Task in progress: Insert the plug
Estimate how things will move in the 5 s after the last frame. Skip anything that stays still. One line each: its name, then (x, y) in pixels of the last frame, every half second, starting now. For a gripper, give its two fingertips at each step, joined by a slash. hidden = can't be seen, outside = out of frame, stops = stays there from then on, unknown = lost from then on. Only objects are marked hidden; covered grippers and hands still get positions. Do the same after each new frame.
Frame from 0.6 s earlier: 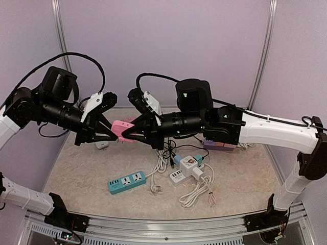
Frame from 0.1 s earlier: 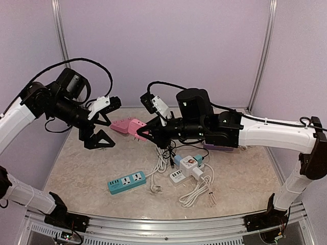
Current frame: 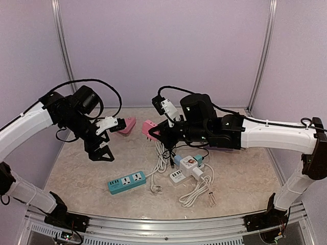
pink plug adapter: (151, 130) (147, 134) (143, 138) (139, 142) (135, 146) (131, 151) (127, 155) (123, 159) (119, 163) (114, 167) (111, 157)
teal power strip: (127, 182) (126, 183) (126, 185) (126, 186) (125, 187) (125, 188) (124, 189) (124, 191) (124, 192) stops
robot's left gripper: (109, 141)/(113, 160) (116, 169)/(119, 187) (129, 183)/(129, 194) (125, 188)/(120, 203) (110, 153)/(107, 171) (98, 158)/(96, 174) (104, 175)/(100, 188) (110, 179)/(107, 191) (111, 180)/(109, 191) (112, 168)/(108, 182) (110, 161)/(106, 177)
robot's right gripper: (150, 132)/(153, 130) (167, 134)/(169, 133) (165, 139)/(167, 138) (160, 144)/(163, 142) (137, 158)/(138, 156) (116, 178)/(116, 176) (116, 188)/(117, 185) (119, 192)/(119, 189) (123, 192)/(123, 190) (118, 182)/(119, 179) (111, 156)/(113, 154)

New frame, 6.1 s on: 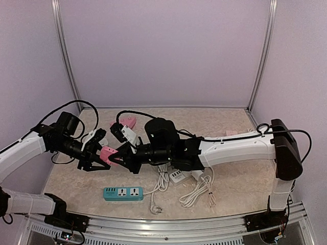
pink plug adapter: (109, 155) (116, 165) (123, 174) (121, 179) (134, 178) (151, 177) (153, 178) (150, 179) (147, 181) (144, 183) (141, 184)
teal power strip: (123, 193) (123, 193) (123, 193) (123, 193) (123, 193) (123, 193) (124, 194) (126, 194) (127, 195) (128, 195) (130, 196)
robot's left gripper: (111, 159)/(109, 167) (101, 156)/(99, 169) (93, 155)/(94, 171) (112, 172)/(112, 188) (117, 173)/(115, 191) (123, 182)/(118, 204) (124, 191)/(122, 201) (133, 192)/(130, 201) (143, 186)/(138, 203) (133, 169)/(132, 190) (127, 169)/(129, 187)
robot's right gripper: (110, 158)/(111, 156) (111, 165)/(113, 162) (123, 179)/(124, 175) (122, 182)/(122, 179) (133, 185)/(134, 182) (153, 179)/(154, 176) (160, 175)/(161, 172) (171, 169)/(172, 166) (176, 169)/(177, 166) (160, 169)/(162, 166) (148, 177)/(149, 174)

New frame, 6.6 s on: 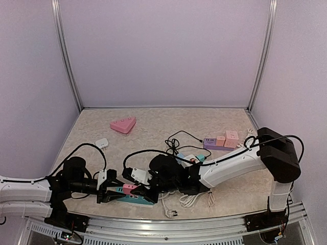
robot's left gripper: (124, 184)/(125, 195) (126, 183)/(127, 192) (127, 185)/(127, 192) (126, 185)/(126, 188) (125, 185)/(125, 188) (125, 184)/(125, 187) (125, 188)/(125, 191) (127, 190)/(127, 193) stops
robot's right gripper: (132, 193)/(133, 190) (134, 193)/(134, 190) (132, 191)/(133, 188) (131, 195)/(134, 184) (131, 192)/(135, 180) (133, 193)/(138, 181) (135, 198)/(138, 186) (132, 195)/(133, 189) (133, 196)/(134, 193) stops

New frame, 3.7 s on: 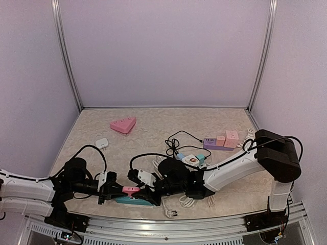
pink plug adapter: (131, 191) (131, 193) (132, 193) (133, 194) (135, 194) (135, 194) (135, 193) (135, 194) (135, 194) (136, 191) (142, 177)
teal power strip: (135, 198) (135, 198) (135, 198) (135, 198) (137, 199) (138, 198) (137, 197) (138, 197) (138, 196) (138, 193) (145, 181)
robot's left gripper: (127, 190)/(127, 193) (128, 191)/(127, 194) (128, 191)/(128, 193) (129, 192)/(129, 195) (131, 194)/(131, 197) (133, 192)/(132, 198) (127, 178)/(126, 202) (117, 159)/(120, 184) (94, 120)/(106, 136) (86, 120)/(101, 129) (90, 104)/(106, 107)
robot's right gripper: (133, 195)/(134, 191) (134, 196)/(134, 192) (134, 195)/(135, 192) (135, 197)/(135, 193) (137, 200)/(137, 197) (138, 200)/(138, 196) (137, 198)/(138, 195) (139, 205)/(145, 187) (140, 203)/(144, 181) (142, 201)/(144, 186) (148, 184)/(154, 175)

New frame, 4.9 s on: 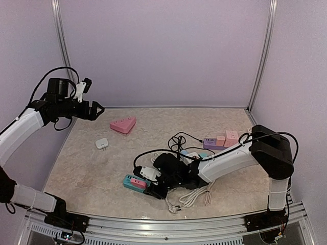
pink plug adapter: (138, 183) (152, 162) (154, 158) (155, 158) (155, 158) (155, 158) (155, 159) (154, 160) (155, 161) (155, 162) (160, 162)
teal power strip: (141, 186) (154, 166) (157, 162) (156, 163) (156, 164) (155, 164) (154, 165) (155, 166) (155, 166) (157, 167) (161, 166)
pink triangular power strip: (124, 125) (124, 125) (124, 125) (122, 134) (121, 145) (121, 158) (122, 164) (122, 165) (121, 168) (122, 172) (123, 173)
white power strip with chargers: (192, 163) (202, 159) stops
robot's left gripper: (88, 106)/(104, 110) (104, 86)/(117, 89) (119, 110)/(130, 111) (123, 120)/(134, 121) (127, 134)/(135, 137) (128, 149)/(136, 153) (130, 154)/(138, 158) (130, 155)/(138, 159) (131, 157)/(138, 162) (135, 162)/(142, 168) (145, 162)/(152, 169)
robot's right gripper: (145, 192)/(149, 181) (156, 170)/(166, 162) (158, 168)/(168, 161) (158, 168)/(168, 162) (163, 166)/(174, 158) (165, 169)/(176, 160) (161, 171)/(173, 162) (148, 158)/(163, 149) (153, 161)/(163, 157) (154, 162)/(165, 157) (162, 154)/(175, 149)

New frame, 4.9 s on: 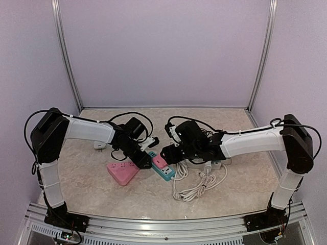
white plug adapter: (100, 145) (100, 145) (100, 145) (100, 145) (100, 145) (100, 145) (103, 141) (122, 125) (126, 130) (125, 128) (143, 143)
robot's left gripper: (144, 161)/(151, 168) (144, 165)/(152, 175) (124, 150)/(129, 161) (84, 136)/(99, 137) (90, 144)/(107, 142) (95, 145)/(105, 144) (97, 140)/(108, 141) (121, 125)/(127, 136) (127, 127)/(131, 141) (124, 122)/(130, 137) (114, 130)/(121, 145)
robot's right gripper: (161, 155)/(174, 150) (165, 154)/(179, 149) (157, 154)/(170, 146) (147, 160)/(161, 152) (149, 164)/(163, 155) (149, 165)/(163, 157) (150, 162)/(164, 153) (150, 121)/(164, 119) (133, 128)/(144, 129) (126, 129)/(127, 130) (158, 140)/(160, 140)

